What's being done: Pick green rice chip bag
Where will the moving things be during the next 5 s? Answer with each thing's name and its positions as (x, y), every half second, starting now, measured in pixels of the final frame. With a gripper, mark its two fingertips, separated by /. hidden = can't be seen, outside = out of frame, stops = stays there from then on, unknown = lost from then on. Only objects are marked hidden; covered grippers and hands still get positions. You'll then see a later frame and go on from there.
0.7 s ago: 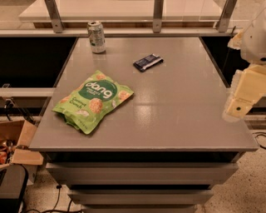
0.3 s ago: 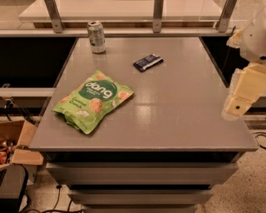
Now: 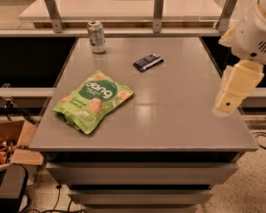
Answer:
robot gripper: (220, 114)/(219, 42) (197, 117)/(191, 44) (185, 118)/(173, 43) (177, 117)/(160, 41) (164, 118)/(137, 42) (147, 118)/(110, 46) (130, 119)/(82, 49) (123, 114)/(73, 52) (117, 108)/(64, 55) (112, 105)/(59, 59) (109, 106)/(60, 64)

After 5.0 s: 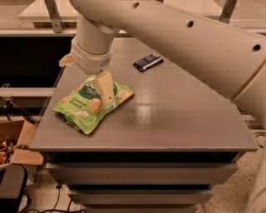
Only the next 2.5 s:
green rice chip bag: (93, 102) (89, 101) (85, 100) (81, 97) (80, 88) (79, 82)
robot gripper: (109, 106)/(60, 64) (102, 105)/(66, 73) (96, 103)/(72, 83) (90, 99)/(76, 87) (84, 88)/(73, 79) (81, 82)/(71, 74)

